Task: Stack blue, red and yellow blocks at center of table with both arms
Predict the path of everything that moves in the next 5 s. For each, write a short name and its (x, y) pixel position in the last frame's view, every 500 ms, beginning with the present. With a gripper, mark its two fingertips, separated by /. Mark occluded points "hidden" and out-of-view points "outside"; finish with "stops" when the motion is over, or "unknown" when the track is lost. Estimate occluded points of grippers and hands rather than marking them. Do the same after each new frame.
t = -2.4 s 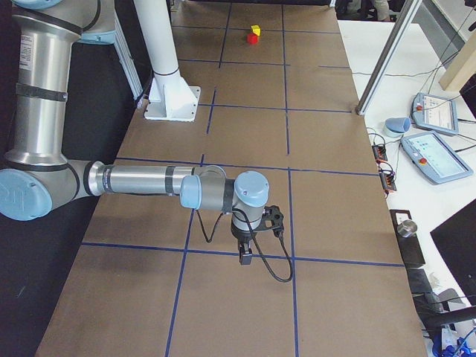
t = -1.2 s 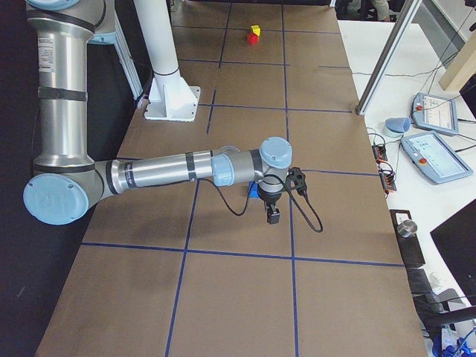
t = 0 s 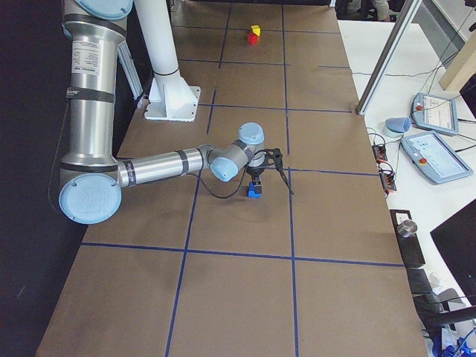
blue block: (254, 190) (254, 190) (257, 182) (261, 169) (265, 156) (265, 125) (263, 110) (260, 105) stops
robot's right gripper: (256, 175)/(258, 193) (254, 180)/(256, 198) (252, 182)/(255, 199) (254, 181)/(256, 191) (264, 144)/(266, 153) (263, 109)/(264, 116) (260, 102)/(259, 109) (260, 104)/(259, 110) (259, 102)/(258, 110) (266, 91)/(266, 102) (281, 103)/(284, 115)

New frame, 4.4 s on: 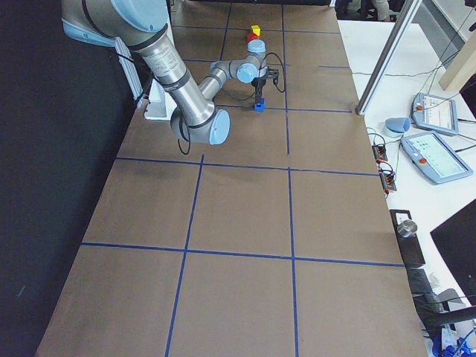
robot's left gripper: outside/(254, 2) outside/(255, 2) outside/(264, 1) outside/(268, 3) (272, 3)/(266, 9) (266, 11)/(260, 17) (264, 21)/(257, 26) (261, 25)/(253, 30) (258, 29)/(250, 34) (255, 33)/(248, 37) (254, 37)/(249, 40)
robot's right gripper: (263, 93)/(263, 104) (277, 97)/(279, 109) (288, 138)/(296, 152) (260, 202)/(273, 223) (235, 229)/(244, 254) stops

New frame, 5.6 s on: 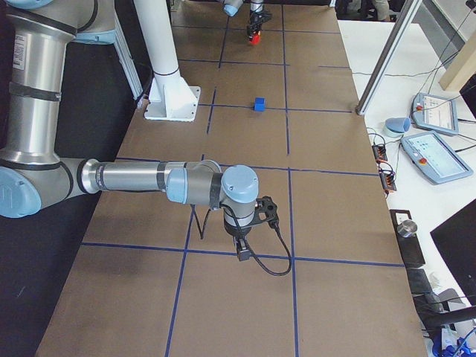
red block: (254, 39) (261, 50) (264, 64) (261, 77) (261, 85) (260, 93) (260, 96) stops
robot's left gripper: (257, 37)/(253, 40) (264, 44)/(262, 47) (264, 62)/(263, 67) (259, 85)/(259, 91) (258, 93)/(258, 100) (259, 94)/(258, 101) (259, 94)/(258, 101) (259, 94)/(258, 101) (258, 94)/(257, 102) (261, 92)/(259, 101) (268, 70)/(266, 79)

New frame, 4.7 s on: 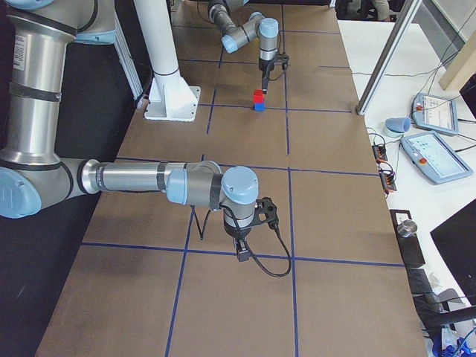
yellow block: hidden hidden (255, 30) (255, 30) (255, 30) (255, 30) (255, 30) (256, 32) (257, 34) (259, 38) (263, 50)
robot's left gripper: (265, 84)/(263, 94) (268, 54)/(266, 63) (263, 26)/(262, 35) (252, 17)/(252, 25) (250, 21)/(253, 27) (252, 23)/(255, 29) (254, 25)/(256, 31) (254, 27)/(256, 31) (256, 29)/(257, 33) (260, 35)/(260, 39) (262, 53)/(261, 57)

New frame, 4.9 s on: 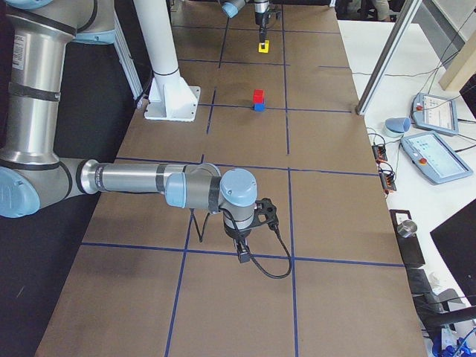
yellow block: (263, 47) (263, 62) (263, 77) (262, 87) stops
robot's left gripper: (263, 49)/(262, 53) (264, 65)/(263, 70) (265, 81)/(265, 88) (262, 86)/(261, 93) (260, 87)/(259, 94) (259, 87)/(258, 94) (259, 85)/(258, 94) (264, 71)/(262, 81) (272, 47)/(269, 56) (274, 16)/(271, 24) outside/(262, 0)
robot's right gripper: (235, 231)/(242, 257) (234, 231)/(242, 257) (233, 232)/(241, 258) (233, 233)/(240, 259) (233, 234)/(240, 260) (233, 234)/(240, 260) (233, 235)/(241, 261) (234, 235)/(241, 261) (234, 235)/(241, 261) (235, 235)/(240, 262) (245, 230)/(249, 256)

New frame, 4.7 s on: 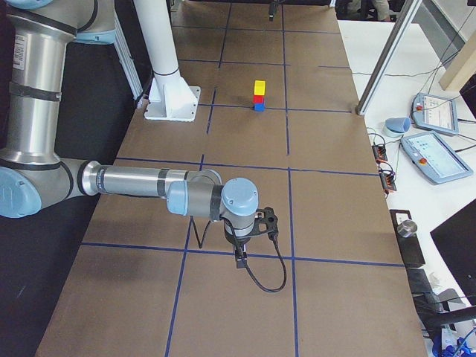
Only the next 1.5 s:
robot's left gripper: (272, 4)/(268, 11) outside outside outside

